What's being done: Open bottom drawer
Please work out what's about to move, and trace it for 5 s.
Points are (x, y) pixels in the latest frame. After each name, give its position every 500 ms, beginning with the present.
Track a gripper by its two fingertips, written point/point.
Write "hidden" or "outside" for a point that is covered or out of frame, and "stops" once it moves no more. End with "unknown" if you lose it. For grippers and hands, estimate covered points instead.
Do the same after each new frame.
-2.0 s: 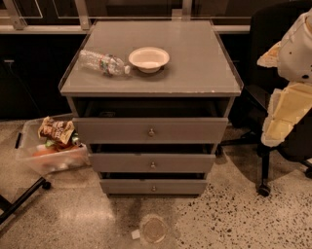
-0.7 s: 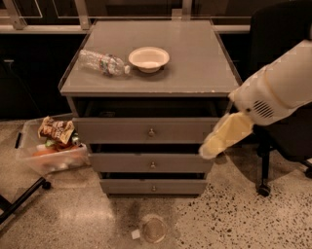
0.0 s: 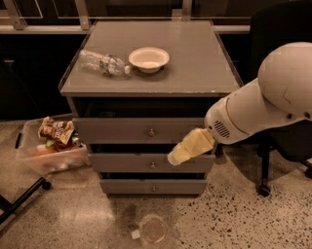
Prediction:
robot gripper with yellow fingers: (173, 162)/(170, 157) (167, 169)/(164, 164) (157, 187)/(155, 183) (147, 212)/(145, 208) (136, 219)/(136, 216) (136, 217)/(136, 213) (137, 216)/(137, 213) (138, 212)/(139, 209) (139, 208)/(139, 206) (145, 201)/(146, 198) (155, 194)/(156, 191)

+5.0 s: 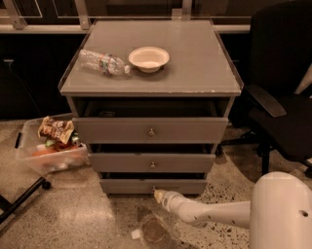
robot gripper with yellow fingers: (155, 194)/(156, 191) (158, 190)/(159, 188) (157, 188)/(158, 186) (156, 184)/(157, 182) (157, 178)/(158, 176) (158, 175)/(159, 173) (158, 176)/(159, 174) (158, 176)/(159, 174) (159, 177)/(160, 175) (160, 178)/(161, 176) (163, 183)/(164, 181)

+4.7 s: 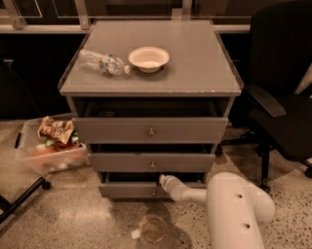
gray drawer with metal knob: (153, 186) (153, 188) (153, 191) (153, 194) (153, 196) (153, 198) (153, 201) (153, 203) (153, 204) (153, 206) (153, 208)
robot gripper with yellow fingers: (160, 178)/(161, 177) (165, 185)/(165, 183) (169, 192)/(169, 189) (171, 197)/(171, 195) (173, 201)/(174, 198) (175, 205)/(175, 203) (177, 209)/(177, 207) (178, 212)/(178, 210) (178, 215)/(178, 212) (178, 219)/(178, 216) (177, 223)/(178, 220)

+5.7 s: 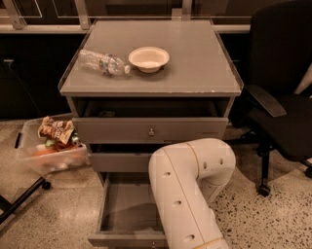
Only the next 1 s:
robot gripper with yellow fingers: (177, 229)/(177, 226) (177, 235)/(177, 232) (176, 241)/(177, 239)

